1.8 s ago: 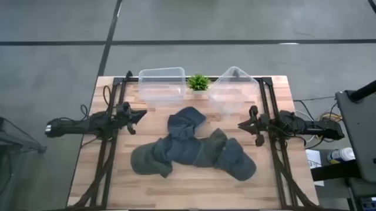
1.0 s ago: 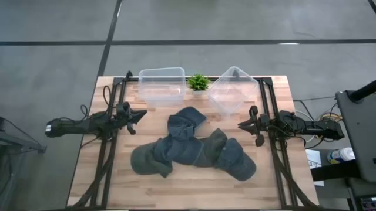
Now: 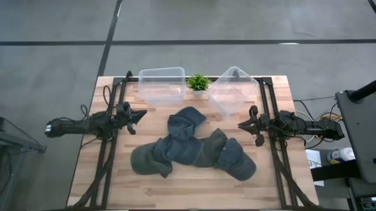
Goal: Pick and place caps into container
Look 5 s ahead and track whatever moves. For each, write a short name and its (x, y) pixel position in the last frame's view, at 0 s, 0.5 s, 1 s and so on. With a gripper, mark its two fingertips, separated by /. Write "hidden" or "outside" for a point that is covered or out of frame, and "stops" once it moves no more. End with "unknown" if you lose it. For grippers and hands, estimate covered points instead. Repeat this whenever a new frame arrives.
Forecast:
robot's left gripper: (147, 113)/(147, 113) (147, 113)/(147, 113) (147, 112)/(147, 112) (145, 109)/(145, 109) (138, 98)/(138, 98) (135, 92)/(135, 92) (147, 89)/(147, 89) (157, 91)/(157, 91) (159, 95)/(159, 95) (160, 100)/(160, 100) (161, 106)/(161, 106)
robot's right gripper: (238, 126)/(238, 125) (238, 126)/(238, 125) (238, 121)/(238, 120) (240, 107)/(240, 107) (242, 104)/(242, 104) (247, 101)/(247, 100) (238, 105)/(238, 104) (235, 126)/(235, 123) (229, 146)/(225, 136) (224, 153)/(217, 144) (224, 158)/(218, 151)

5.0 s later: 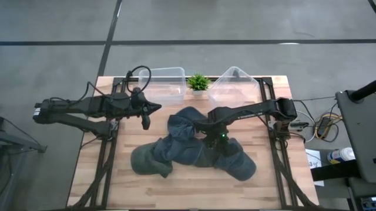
navy blue cap: (236, 160) (230, 156) (225, 151) (219, 147) (224, 121) (230, 94) (234, 74) (237, 83) (233, 89) (231, 92) (232, 93)
robot's right gripper: (224, 158)/(218, 151) (231, 159)/(225, 152) (232, 154)/(232, 153) (226, 151)/(226, 150) (222, 119)/(222, 119) (224, 85)/(225, 84) (232, 71)/(233, 70) (233, 79)/(233, 78) (228, 83)/(228, 82) (226, 85)/(226, 84) (225, 90)/(226, 90)

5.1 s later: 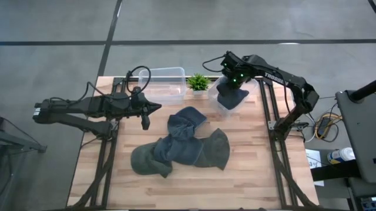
robot's left gripper: (161, 105)/(161, 105) (161, 105)/(161, 105) (161, 105)/(161, 105) (161, 105)/(161, 105) (161, 105)/(161, 105) (162, 108)/(162, 108) (166, 114)/(166, 114) (174, 130)/(175, 133) (177, 130)/(177, 139) (177, 132)/(177, 142) (177, 133)/(177, 143)
robot's right gripper: (226, 91)/(227, 91) (227, 88)/(228, 87) (232, 94)/(233, 94) (231, 90)/(236, 87) (233, 80)/(240, 75) (230, 98)/(231, 95) (221, 122)/(221, 121) (220, 124)/(220, 123) (217, 123)/(217, 123) stops

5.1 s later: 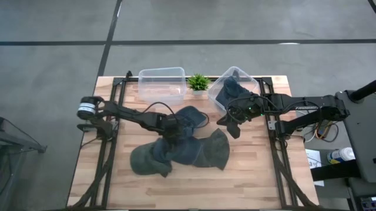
navy blue cap: (186, 122) (186, 122) (184, 122) (182, 122) (184, 123) (184, 123) (183, 123) (180, 122) (176, 112) (175, 96) (176, 90)
robot's left gripper: (177, 134)/(177, 143) (177, 135)/(177, 141) (178, 135)/(178, 135) (178, 134)/(178, 134) (178, 138)/(178, 139) (178, 137)/(179, 140) (176, 139)/(176, 139) (178, 133)/(178, 133) (176, 107)/(176, 107) (177, 93)/(177, 93) (182, 83)/(182, 83)
robot's right gripper: (216, 123)/(216, 123) (216, 123)/(217, 123) (216, 123)/(217, 123) (217, 123)/(217, 123) (217, 123)/(217, 123) (217, 123)/(217, 123) (217, 123)/(217, 123) (217, 125)/(217, 125) (217, 125)/(217, 125) (212, 123)/(212, 121) (198, 112)/(200, 102)

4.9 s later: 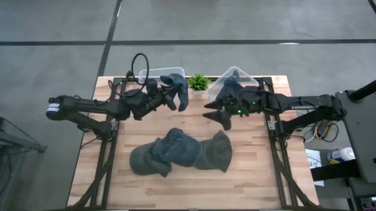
navy blue cap: (176, 90) (175, 90) (175, 89) (175, 88) (175, 86) (177, 85) (179, 84) (185, 81) (204, 72) (226, 65) (232, 65)
robot's left gripper: (181, 84)/(181, 84) (179, 79)/(179, 79) (177, 77)/(177, 77) (175, 75)/(175, 75) (178, 78)/(178, 78) (179, 80)/(179, 80) (179, 81)/(179, 81) (179, 82)/(180, 83) (175, 80)/(178, 84) (173, 79)/(175, 83) (172, 79)/(174, 82)
robot's right gripper: (203, 114)/(204, 106) (180, 98)/(187, 87) (175, 90)/(184, 79) (175, 94)/(183, 82) (176, 92)/(183, 79) (180, 84)/(188, 72) (182, 80)/(186, 74) (189, 78)/(189, 78) (213, 67)/(213, 67) (238, 59)/(238, 59) (240, 61)/(240, 61)

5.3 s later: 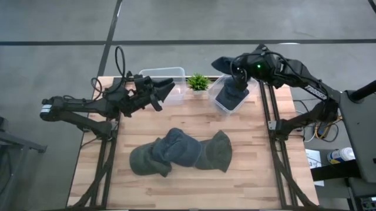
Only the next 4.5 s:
navy blue cap: (229, 67) (230, 71) (230, 77) (230, 83) (229, 87) (229, 87) (229, 88) (228, 89) (228, 91) (227, 93)
robot's right gripper: (238, 63)/(238, 63) (237, 66)/(237, 66) (234, 72)/(234, 71) (231, 82)/(231, 82) (229, 92)/(229, 92) (231, 88)/(231, 88) (234, 89)/(234, 89) (230, 88)/(230, 88) (224, 95)/(224, 95) (220, 97)/(221, 97)

